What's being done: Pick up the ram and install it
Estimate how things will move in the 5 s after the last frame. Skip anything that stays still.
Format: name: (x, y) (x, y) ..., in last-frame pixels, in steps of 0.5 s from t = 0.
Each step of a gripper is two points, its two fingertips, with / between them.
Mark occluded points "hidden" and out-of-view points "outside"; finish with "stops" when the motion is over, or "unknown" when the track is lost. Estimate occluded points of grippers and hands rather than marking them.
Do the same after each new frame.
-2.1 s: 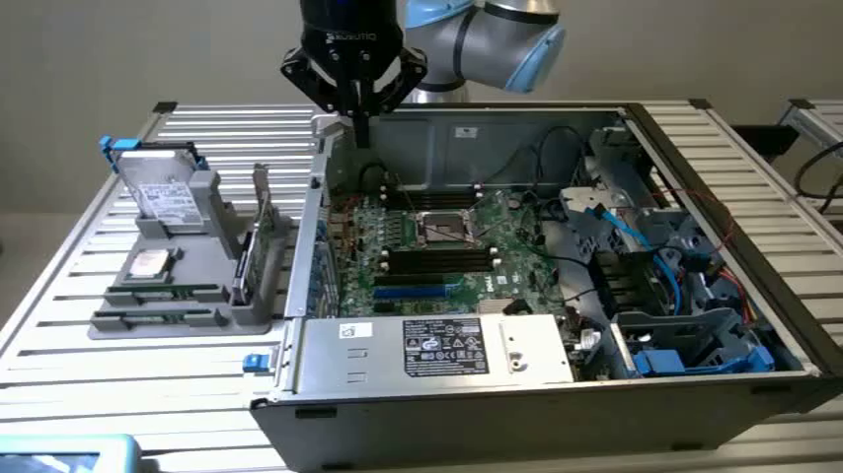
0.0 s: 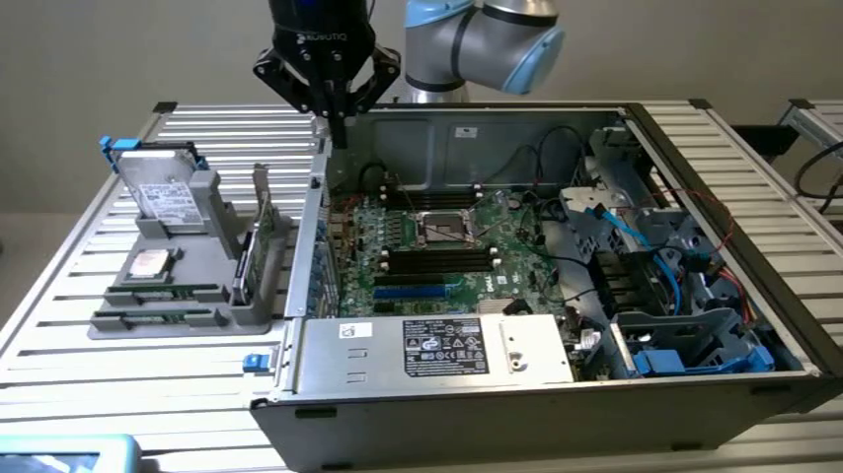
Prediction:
gripper: (339, 142)/(338, 142) (316, 143)/(315, 143) (301, 147)/(301, 147) (294, 154)/(293, 154) (275, 159)/(275, 159) (252, 164)/(252, 164) (235, 172)/(234, 172) (219, 181)/(218, 181) (202, 189)/(201, 189) (184, 197)/(183, 197) (169, 204)/(169, 204)

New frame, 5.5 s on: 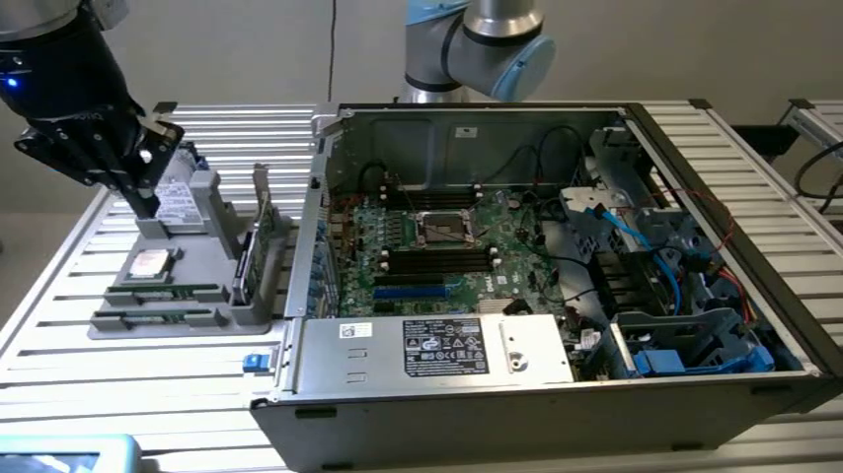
gripper: (148, 211)/(147, 211) (126, 216)/(126, 216) (115, 220)/(115, 220) (115, 221)/(114, 221) (117, 217)/(116, 217) stops

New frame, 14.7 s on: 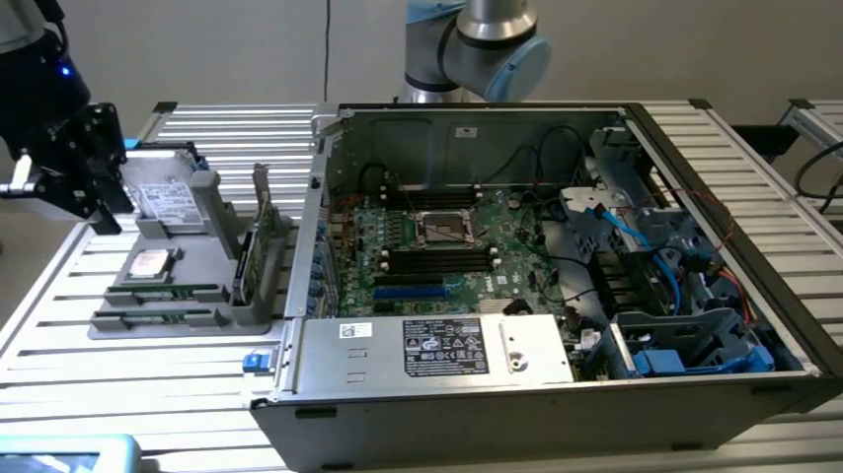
gripper: (122, 213)/(111, 231) (126, 217)/(114, 239) (128, 225)/(117, 248) (132, 232)/(120, 255) (132, 241)/(121, 264) (137, 248)/(126, 271) (142, 254)/(131, 277) (145, 259)/(135, 282) (149, 265)/(139, 288) (152, 270)/(142, 293) (154, 275)/(145, 298)

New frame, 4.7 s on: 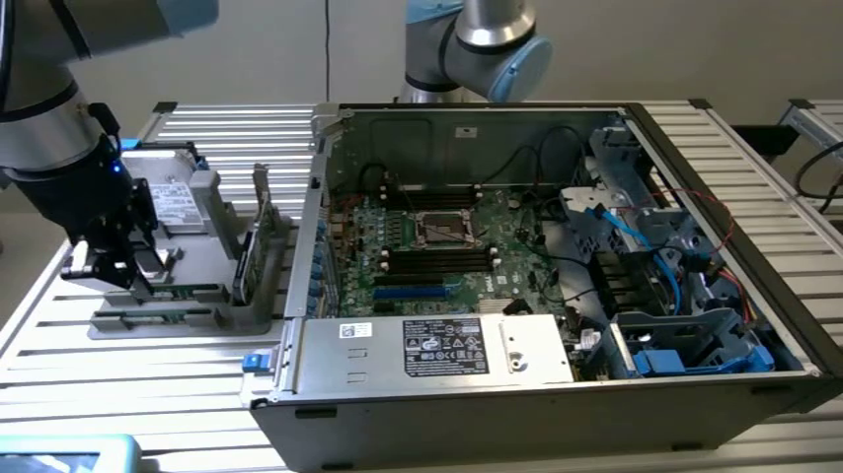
gripper: (153, 272)/(144, 295) (155, 277)/(146, 300) (158, 283)/(149, 306) (161, 289)/(152, 312) (164, 295)/(156, 318) (166, 298)/(158, 321) (168, 300)/(160, 323) (170, 302)/(162, 325) (171, 304)/(163, 326) (168, 314)/(167, 318) (163, 307)/(162, 310)

